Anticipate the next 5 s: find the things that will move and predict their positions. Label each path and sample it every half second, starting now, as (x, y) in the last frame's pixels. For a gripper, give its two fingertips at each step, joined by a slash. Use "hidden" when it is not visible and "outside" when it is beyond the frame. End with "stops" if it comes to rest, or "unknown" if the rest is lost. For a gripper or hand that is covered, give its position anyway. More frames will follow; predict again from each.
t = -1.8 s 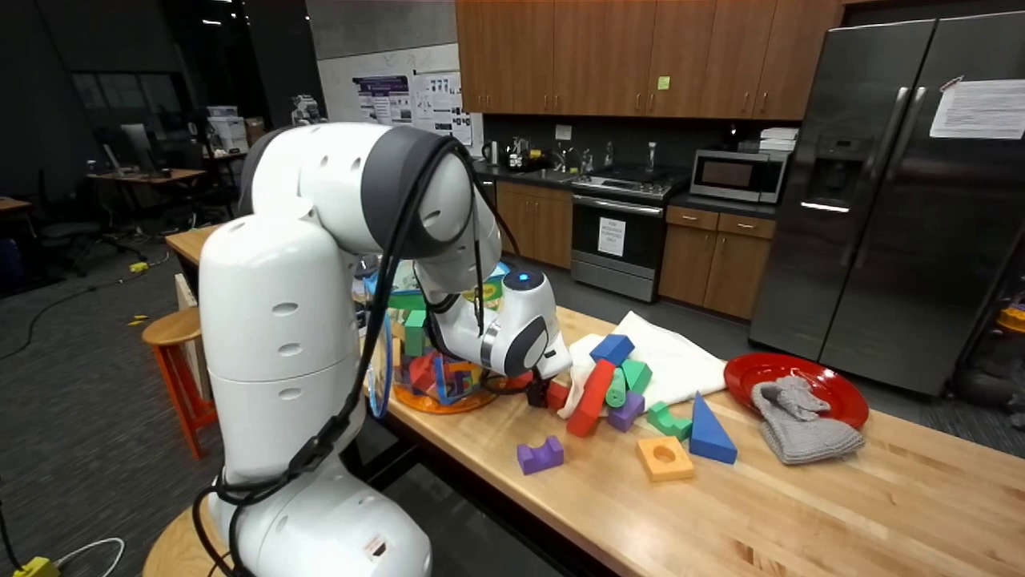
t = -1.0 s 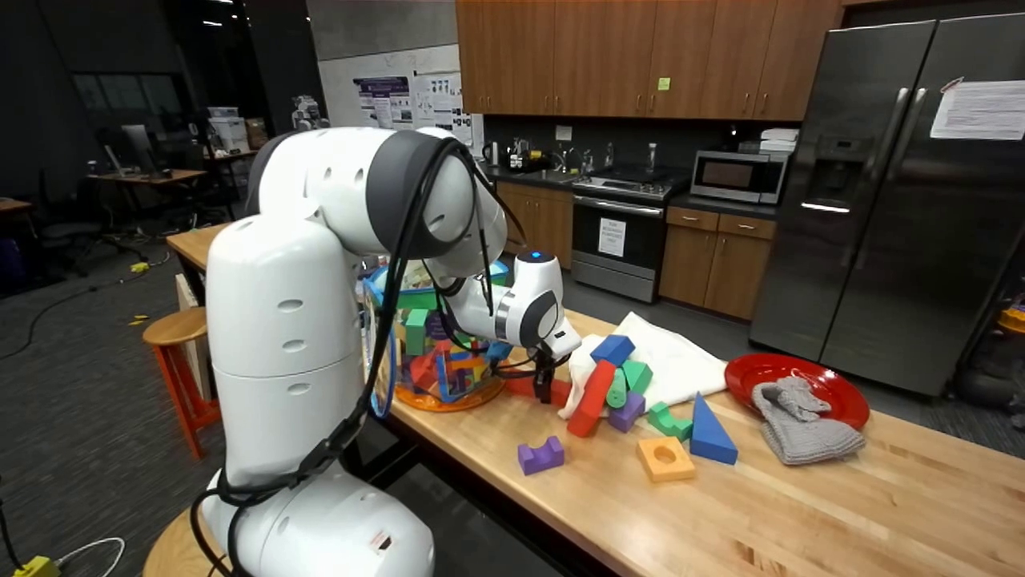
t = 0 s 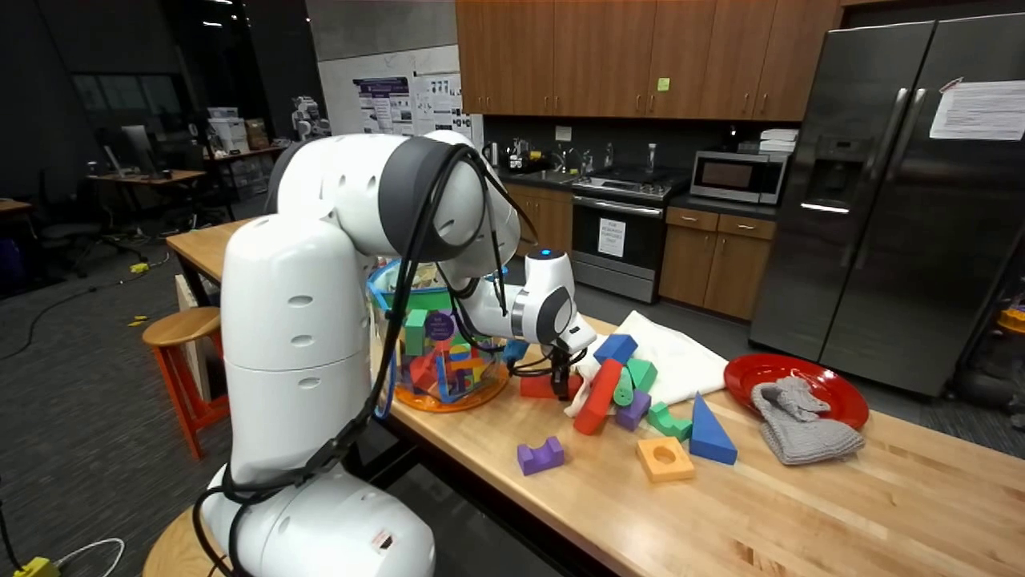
red rectangular block: (551, 386) (552, 368) (553, 350) (551, 330) (545, 307) (544, 282) (549, 258) (552, 236) (517, 241) (483, 247) (451, 260)
small blue wedge block: (615, 348) (611, 341) (607, 334) (602, 327) (594, 333) (588, 341) stops
green cylinder block: (623, 386) (624, 390) (626, 394) (624, 396) (620, 405) stops
green angular block: (641, 373) (638, 367) (636, 361) (629, 356) (617, 361) (610, 367) stops
gripper: (564, 398)/(565, 386) (569, 388)/(570, 375) (571, 359)/(572, 346) (563, 344)/(565, 331) (554, 319)/(556, 305) (551, 296)/(552, 282) (558, 277)/(558, 264) (569, 242)/(569, 230) (550, 214)/(549, 202) (499, 211)/(497, 199) (464, 270)/(462, 259)

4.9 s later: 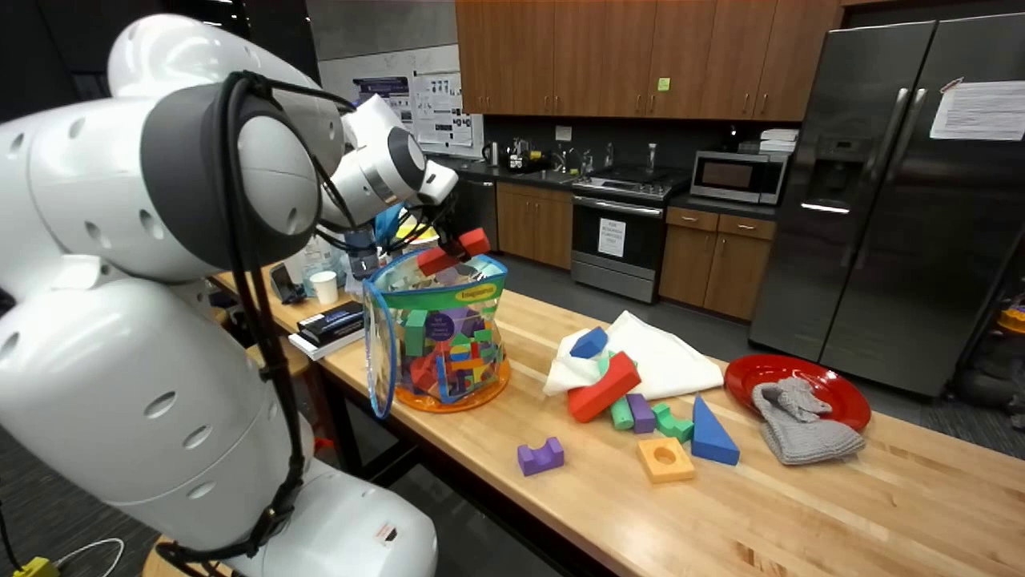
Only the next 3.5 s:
red rectangular block: (453, 252) (440, 307) (442, 324) stops
gripper: (468, 259)/(466, 248) (457, 312)/(454, 299) (456, 312)/(453, 295) (458, 307)/(453, 284) (472, 251)/(470, 223) (518, 231)/(519, 200) (572, 257)/(579, 223) (634, 310)/(644, 271)

